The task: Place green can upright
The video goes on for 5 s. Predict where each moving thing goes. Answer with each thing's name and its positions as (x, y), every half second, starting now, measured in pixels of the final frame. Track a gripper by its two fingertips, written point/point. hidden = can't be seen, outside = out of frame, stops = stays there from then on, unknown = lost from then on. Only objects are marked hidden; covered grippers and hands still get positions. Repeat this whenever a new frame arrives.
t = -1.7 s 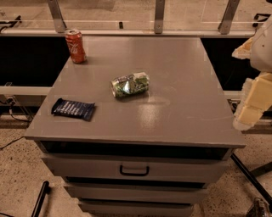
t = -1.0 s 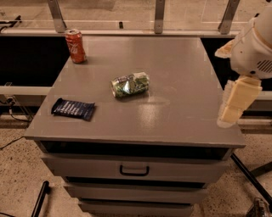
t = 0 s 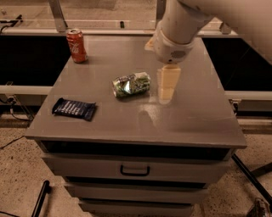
green can: (130, 85) (130, 85) (130, 85) (130, 85) (130, 85) (130, 85) (136, 78) (147, 68) (150, 61) (148, 60) (143, 54)
robot gripper: (164, 102)/(146, 47) (152, 102)/(133, 51) (139, 102)/(119, 55) (129, 103)/(109, 60) (125, 102)/(111, 69) (122, 99)/(114, 78) (127, 90)/(120, 70) (137, 77)/(131, 58) (138, 68)/(133, 49) (136, 68)/(132, 49) (131, 61)/(128, 42)

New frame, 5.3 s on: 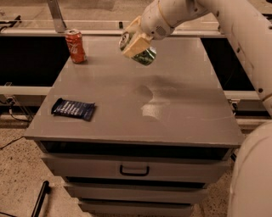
green can: (138, 48) (130, 41) (122, 45) (106, 49) (100, 51) (99, 53) (99, 58) (102, 61) (103, 62) (104, 64) (106, 69)
robot gripper: (126, 55)/(124, 35) (118, 46)/(118, 27) (110, 47)/(111, 28) (95, 45)/(99, 31) (89, 45)/(94, 32) (88, 46)/(93, 34) (87, 52)/(93, 39) (91, 56)/(97, 43) (92, 59)/(99, 45) (94, 64)/(103, 44) (98, 75)/(116, 44)

